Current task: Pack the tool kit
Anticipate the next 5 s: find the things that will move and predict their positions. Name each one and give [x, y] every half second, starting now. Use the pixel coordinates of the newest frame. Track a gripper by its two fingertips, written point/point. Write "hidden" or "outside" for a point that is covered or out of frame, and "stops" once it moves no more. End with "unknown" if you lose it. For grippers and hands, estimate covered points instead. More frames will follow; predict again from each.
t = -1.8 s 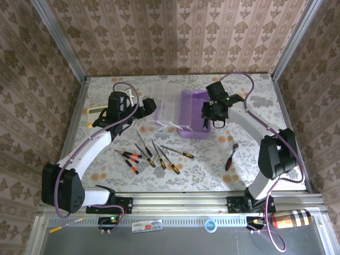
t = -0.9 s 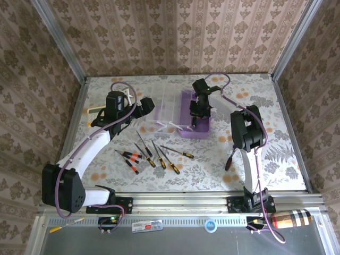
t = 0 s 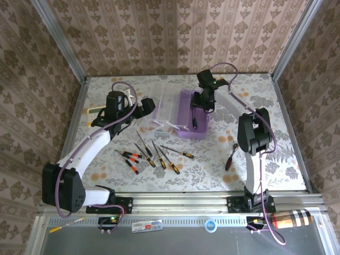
red-handled ratchet wrench: [232, 157] [232, 157] [232, 157] [232, 157] [231, 156] [228, 144] [210, 124] [200, 116] stops
robot's left gripper: [139, 110]/[153, 104] [153, 113]/[167, 109] [171, 122]/[184, 120] [170, 122]/[183, 121] [169, 122]/[183, 121] [168, 120]/[182, 119] [151, 115]/[165, 111] [145, 113]/[159, 107] stops
robot's right gripper: [193, 106]/[200, 107] [208, 116]/[215, 118] [229, 151]/[237, 154] [227, 158]/[232, 160] [228, 158]/[230, 159] [227, 148]/[229, 149] [205, 122]/[208, 122] [196, 117]/[198, 117] [197, 116]/[199, 116] [196, 116]/[199, 116] [195, 110]/[201, 111]

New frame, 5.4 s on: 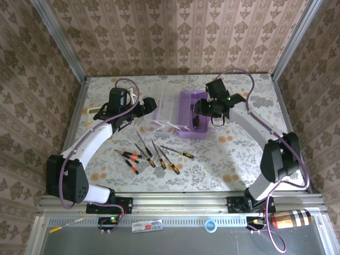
file with yellow-black handle: [159, 155] [159, 155] [159, 155] [159, 155] [159, 155] [163, 156] [161, 150] hidden hidden [173, 104] [167, 104]
robot's left gripper: [141, 111]/[155, 105] [126, 106]/[140, 97] [114, 105]/[126, 94] [116, 106]/[126, 94] [117, 105]/[127, 93] [119, 106]/[129, 94] [120, 106]/[130, 94] [121, 106]/[131, 94] [137, 109]/[148, 98] [142, 109]/[153, 99] [142, 109]/[153, 99]
robot's right gripper: [197, 109]/[206, 111] [183, 139]/[189, 138] [163, 159]/[168, 156] [160, 161]/[165, 158] [159, 161]/[163, 159] [163, 159]/[166, 157] [161, 152]/[164, 151] [160, 129]/[163, 128] [182, 103]/[185, 103] [174, 107]/[177, 108] [171, 104]/[176, 106]

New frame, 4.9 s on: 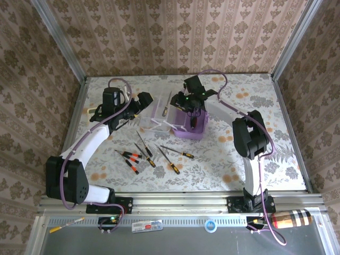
file with yellow-black handle: [168, 160] [168, 160] [168, 160] [168, 160] [168, 160] [168, 160] [167, 157] [166, 154] [162, 144] [176, 110] [183, 98]
robot's left gripper: [142, 109]/[153, 99] [142, 109]/[153, 99] [142, 111]/[153, 101] [142, 114]/[154, 104] [147, 114]/[159, 106] [126, 105]/[138, 96] [126, 105]/[138, 96] [126, 105]/[138, 96] [125, 105]/[137, 95] [124, 105]/[136, 95] [130, 106]/[142, 96]
robot's right gripper: [172, 104]/[176, 106] [172, 103]/[177, 105] [188, 109]/[194, 111] [184, 127]/[192, 126] [173, 151]/[181, 148] [169, 166]/[175, 161] [173, 165]/[176, 163] [172, 162]/[174, 160] [165, 150]/[167, 148] [179, 115]/[183, 114] [182, 103]/[185, 104]

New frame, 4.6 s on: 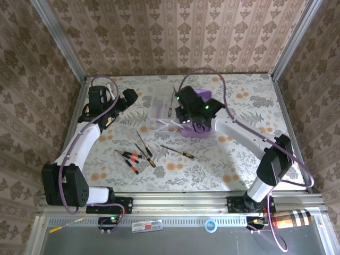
file with yellow-black handle: [180, 103] [183, 97] [179, 100] [174, 103] stops
file with yellow-black handle: [177, 151] [177, 151] [177, 151] [177, 151] [177, 151] [177, 151] [177, 151] [177, 152] [175, 150] [171, 142] [166, 134]
robot's left gripper: [124, 105]/[136, 95] [130, 106]/[142, 96] [131, 106]/[143, 96] [131, 106]/[143, 96] [132, 106]/[144, 97] [145, 112]/[158, 105] [140, 112]/[153, 104] [140, 112]/[153, 104] [140, 112]/[153, 104] [139, 112]/[152, 104] [137, 111]/[150, 103]
robot's right gripper: [181, 113]/[184, 112] [182, 103]/[184, 104] [177, 105]/[179, 106] [176, 106]/[180, 108] [181, 103]/[187, 104] [183, 144]/[192, 140] [181, 154]/[189, 149] [181, 158]/[186, 154] [180, 159]/[184, 156] [181, 158]/[183, 156] [175, 154]/[178, 152]

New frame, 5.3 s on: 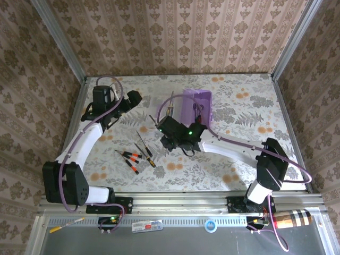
file with yellow-black handle: [163, 130] [170, 121] [178, 111] [182, 106] [178, 108] stops
robot's left gripper: [127, 106]/[140, 97] [126, 105]/[137, 95] [133, 103]/[142, 93] [133, 102]/[143, 92] [134, 103]/[143, 93] [132, 107]/[143, 96] [121, 107]/[130, 95] stops
robot's right gripper: [167, 139]/[170, 137] [178, 110]/[181, 109] [183, 107]/[186, 107] [180, 112]/[182, 112] [176, 110]/[183, 112] [180, 103]/[187, 105] [152, 142]/[159, 139] [148, 146]/[154, 142] [147, 149]/[152, 146] [147, 150]/[151, 148] [147, 147]/[150, 146]

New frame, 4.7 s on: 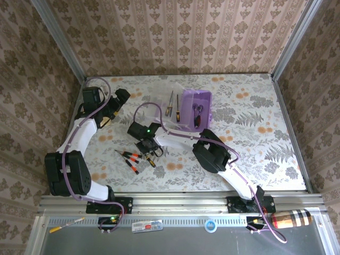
thin file with black handle: hidden hidden hidden [168, 105] [182, 97] [182, 98] [183, 102] [182, 105] stops
robot's left gripper: [120, 108]/[129, 96] [120, 108]/[129, 96] [115, 107]/[124, 94] [126, 106]/[135, 95] [141, 111]/[153, 102] [142, 113]/[155, 105] [140, 113]/[152, 104] [139, 112]/[151, 103] [131, 110]/[143, 100] [107, 108]/[117, 95] [106, 107]/[116, 94]
robot's right gripper: [148, 149]/[151, 148] [144, 141]/[147, 140] [150, 131]/[153, 130] [173, 109]/[176, 109] [183, 102]/[185, 102] [182, 103]/[184, 104] [182, 108]/[184, 108] [180, 108]/[185, 109] [182, 104]/[188, 104] [149, 133]/[157, 130] [148, 159]/[155, 153]

